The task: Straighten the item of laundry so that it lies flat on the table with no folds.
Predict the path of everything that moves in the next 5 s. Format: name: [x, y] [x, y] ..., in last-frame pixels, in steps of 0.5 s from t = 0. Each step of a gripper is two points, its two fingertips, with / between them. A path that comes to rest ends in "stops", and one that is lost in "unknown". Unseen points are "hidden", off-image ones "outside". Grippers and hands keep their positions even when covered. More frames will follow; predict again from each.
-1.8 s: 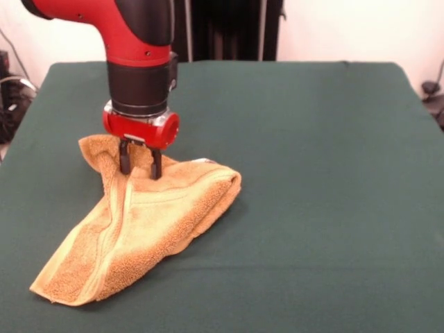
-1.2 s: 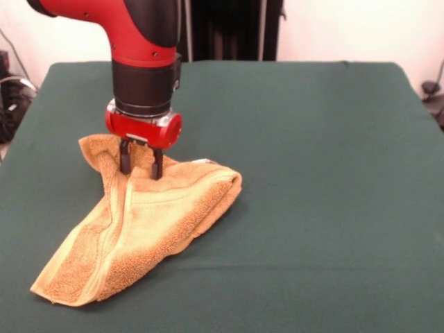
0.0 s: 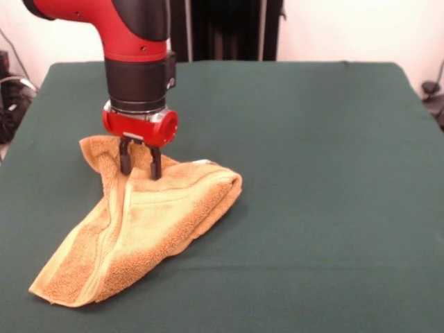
orange towel: [133, 220] [134, 221] [137, 222] [150, 222] [155, 224] stops
gripper: [154, 182]/[133, 176] [153, 182]/[133, 177] [161, 183]/[140, 178] [191, 187]/[168, 182] [210, 189]/[186, 185] [206, 178]/[181, 173] [190, 163]/[165, 156] [174, 179]/[151, 173] [180, 189]/[157, 182] [205, 185]/[181, 180] [222, 189]/[198, 184]

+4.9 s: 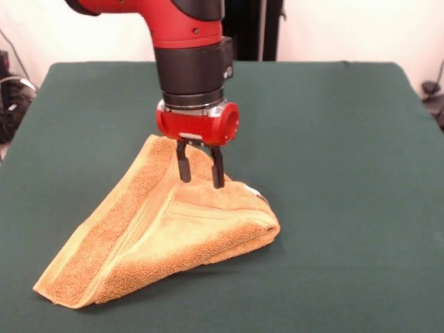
orange towel: [157, 225] [161, 223] [161, 223] [160, 223] [158, 221] [147, 222] [123, 226] stops
gripper: [219, 188]/[196, 183] [248, 200]/[224, 195] [246, 202]/[221, 196] [243, 203]/[218, 194] [237, 197]/[214, 183] [231, 204]/[209, 189] [201, 215]/[184, 202] [191, 212]/[190, 212] [191, 212]/[191, 212] [192, 211]/[192, 211] [196, 208]/[195, 208]

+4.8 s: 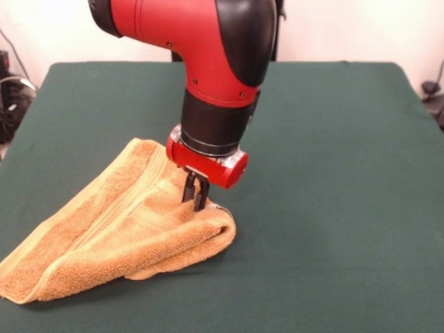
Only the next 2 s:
gripper: [192, 210]/[192, 210] [195, 208]/[195, 208] [196, 207]/[195, 207] [192, 201]/[191, 201] [193, 194]/[193, 194]

